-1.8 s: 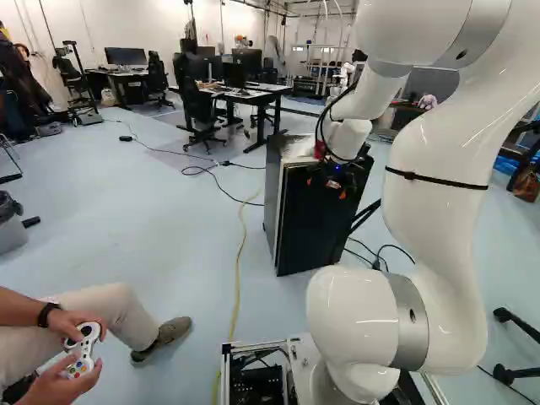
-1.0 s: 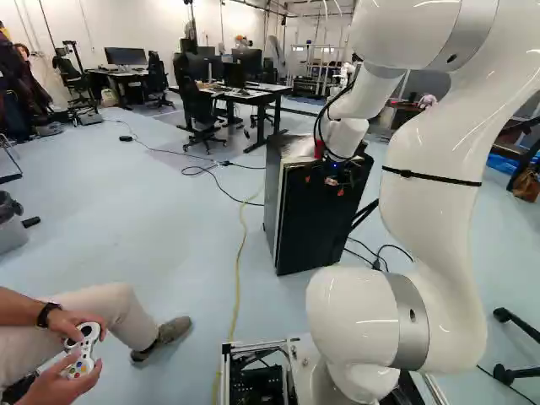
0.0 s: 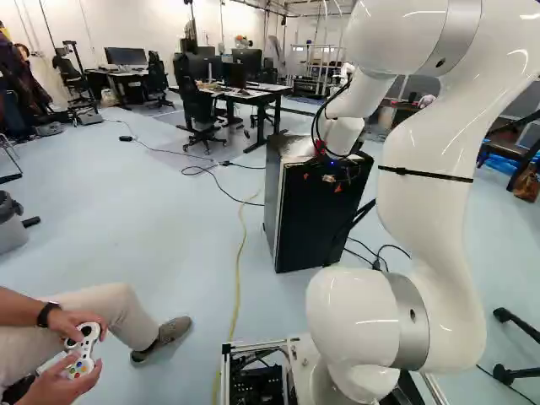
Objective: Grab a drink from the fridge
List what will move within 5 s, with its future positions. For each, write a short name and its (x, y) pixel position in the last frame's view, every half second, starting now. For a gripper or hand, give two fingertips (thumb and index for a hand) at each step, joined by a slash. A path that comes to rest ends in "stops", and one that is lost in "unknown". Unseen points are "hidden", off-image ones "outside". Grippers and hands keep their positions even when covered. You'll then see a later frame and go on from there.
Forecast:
hand on the right: (81, 340)/(102, 340) (77, 341)/(102, 340) (73, 343)/(102, 340) (70, 344)/(102, 341) (69, 345)/(101, 341) (71, 344)/(101, 341) (74, 343)/(101, 341) (76, 343)/(99, 341) (78, 342)/(99, 341) stops
robot's right gripper: (307, 179)/(335, 191) (306, 178)/(334, 190) (306, 178)/(334, 190) (307, 181)/(336, 193) (314, 177)/(344, 188) (320, 168)/(352, 176) (318, 155)/(351, 159) (313, 150)/(345, 150) (312, 150)/(343, 150) (311, 144)/(342, 144) (309, 141)/(339, 141)

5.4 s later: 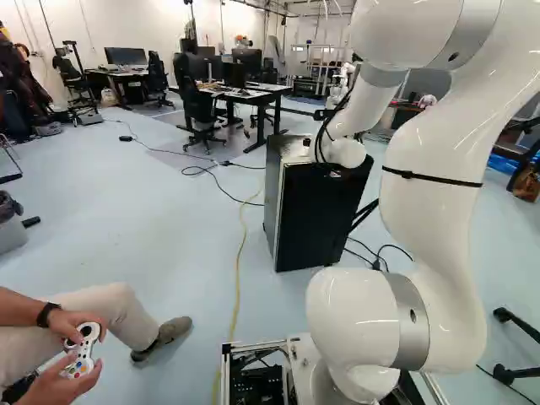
hand on the left: (74, 356)/(100, 359) (73, 357)/(100, 359) (74, 366)/(100, 360) (75, 365)/(100, 361) (77, 363)/(99, 361) (80, 365)/(99, 360) (83, 367)/(98, 360) (84, 368)/(98, 359) (84, 368)/(98, 360) (84, 370)/(98, 363) (79, 370)/(93, 367)
robot's right gripper: (308, 140)/(338, 141) (308, 141)/(336, 142) (308, 142)/(336, 143) (316, 142)/(326, 142) (317, 137)/(328, 137) (318, 132)/(329, 132) (318, 132)/(328, 132) (315, 133)/(326, 133) (310, 137)/(321, 137) (302, 146)/(314, 146) (295, 159)/(308, 160)

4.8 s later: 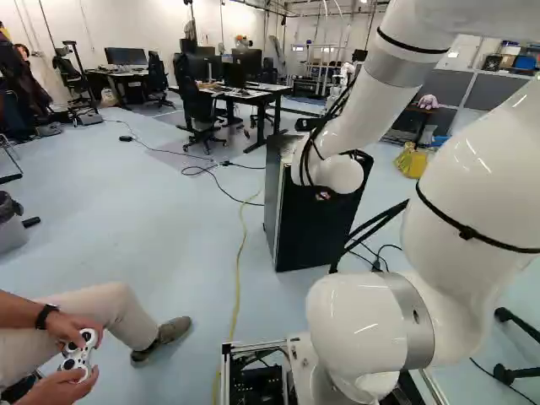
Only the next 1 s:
hand on the left: (83, 372)/(95, 367) (73, 368)/(89, 368) (67, 371)/(84, 369)
robot's right gripper: (297, 154)/(310, 154) (292, 167)/(305, 167) (290, 177)/(303, 176)

